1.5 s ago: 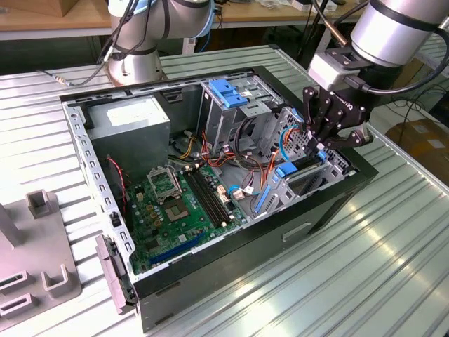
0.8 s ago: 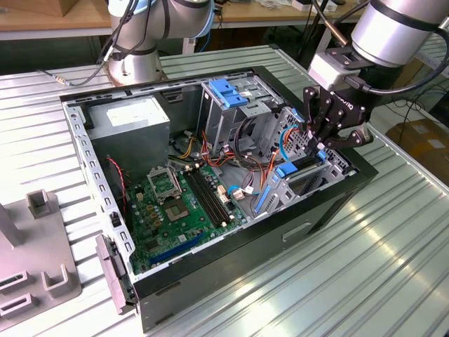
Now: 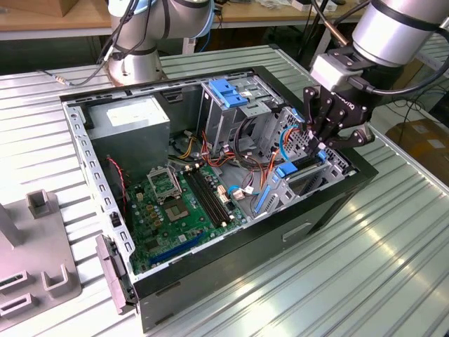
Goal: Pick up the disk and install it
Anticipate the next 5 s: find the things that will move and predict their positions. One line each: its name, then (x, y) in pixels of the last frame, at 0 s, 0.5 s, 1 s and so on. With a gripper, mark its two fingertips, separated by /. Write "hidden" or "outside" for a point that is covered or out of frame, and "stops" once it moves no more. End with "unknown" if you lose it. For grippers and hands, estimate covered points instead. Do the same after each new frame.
gripper: (312, 150)/(312, 150) (316, 148)/(316, 148) (317, 147)/(317, 147) (318, 147)/(318, 147) (318, 147)/(318, 147) (318, 147)/(318, 147) (323, 145)/(323, 145) (331, 141)/(331, 142) (333, 140)/(333, 140) stops

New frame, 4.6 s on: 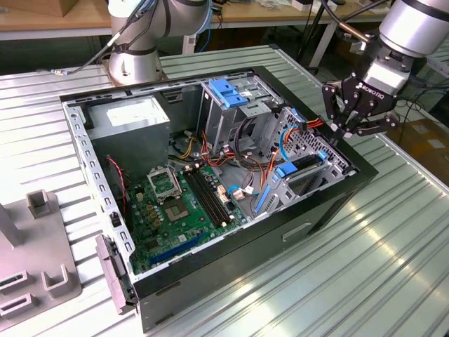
gripper: (334, 139)/(334, 139) (332, 137)/(333, 137) (332, 136)/(332, 136) (331, 133)/(331, 134) (331, 132)/(332, 132) (332, 132)/(332, 132) (328, 131)/(334, 133) (327, 131)/(335, 133) (323, 129)/(337, 133) (324, 129)/(338, 132) (327, 128)/(341, 130)

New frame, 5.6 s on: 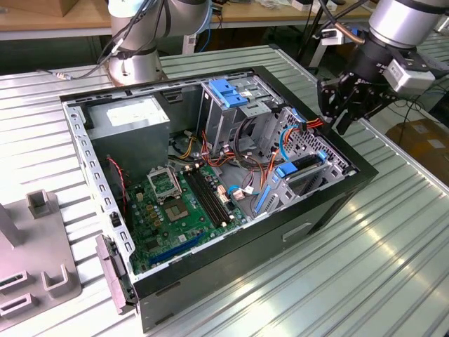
gripper: (325, 128)/(339, 128) (320, 123)/(333, 123) (319, 123)/(331, 123) (317, 121)/(329, 120) (319, 121)/(328, 120) (321, 121)/(327, 121) stops

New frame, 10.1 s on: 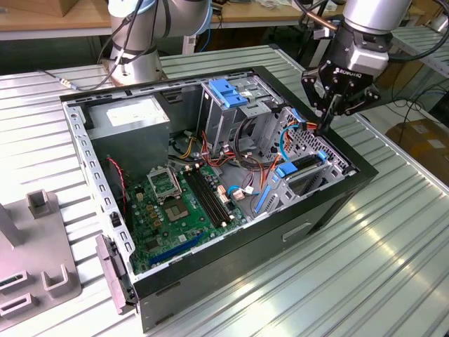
gripper: (320, 125)/(324, 126) (319, 126)/(322, 127) (318, 126)/(322, 127) (318, 127)/(321, 128) (317, 127)/(321, 129) (317, 128)/(320, 130) (314, 129)/(317, 131) (313, 130)/(316, 132) (311, 131)/(314, 133) (310, 132)/(313, 134) (308, 133)/(311, 135)

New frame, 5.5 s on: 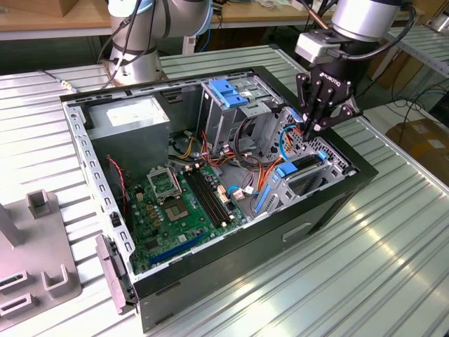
gripper: (307, 133)/(310, 135) (308, 134)/(310, 136) (310, 136)/(312, 138) (310, 136)/(313, 138) (311, 137)/(313, 139) (311, 137)/(313, 139) (310, 136)/(312, 139) (310, 137)/(313, 139) (313, 140)/(316, 142) (313, 143)/(315, 145) (311, 145)/(314, 147)

